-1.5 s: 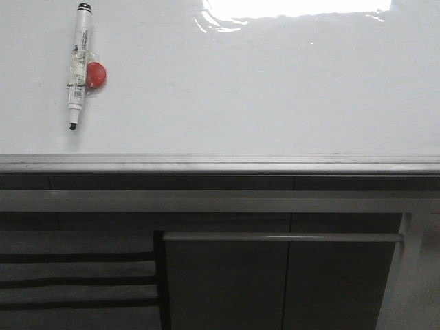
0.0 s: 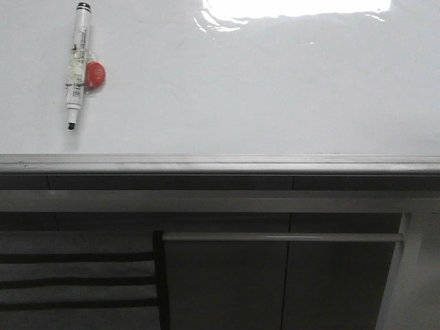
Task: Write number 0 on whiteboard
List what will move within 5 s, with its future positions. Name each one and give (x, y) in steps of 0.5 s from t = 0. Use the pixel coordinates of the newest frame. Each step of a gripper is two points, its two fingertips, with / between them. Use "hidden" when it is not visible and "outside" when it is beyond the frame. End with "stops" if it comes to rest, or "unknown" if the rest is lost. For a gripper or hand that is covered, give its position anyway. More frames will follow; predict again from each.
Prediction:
white marker with red magnet: (81, 68) (81, 68) (81, 68) (85, 65) (91, 61) (98, 57) (124, 41) (155, 23) (183, 8) (200, 5) (217, 6)
left gripper: outside outside outside outside outside (112, 52)/(108, 88) (128, 56)/(122, 71) (148, 61)/(140, 51) (167, 64)/(158, 34) (183, 59)/(172, 29) (188, 53)/(176, 24)

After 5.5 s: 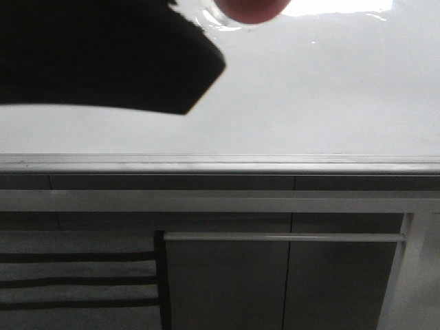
white marker with red magnet: (227, 3) hidden hidden hidden (330, 5) (320, 28) (325, 44) (384, 29) (370, 1) (341, 1) (322, 1)
right gripper: outside outside outside outside outside outside (315, 55)/(332, 59) (375, 40)/(393, 43) outside outside outside

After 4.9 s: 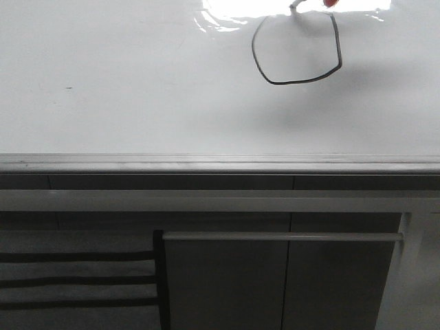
white marker with red magnet: (324, 1) (314, 1) hidden hidden hidden hidden hidden hidden hidden hidden hidden

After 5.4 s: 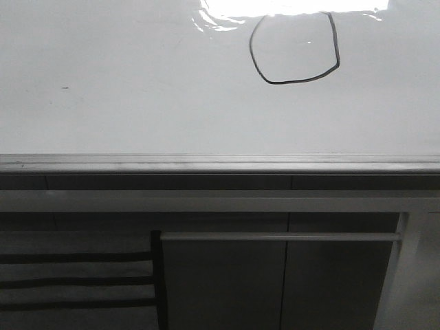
white marker with red magnet: hidden hidden hidden (121, 6) (134, 44) (157, 109) (166, 135) stops
left gripper: outside outside outside (140, 20)/(129, 30) (148, 14)/(129, 30) (162, 4)/(128, 29) outside outside outside outside outside

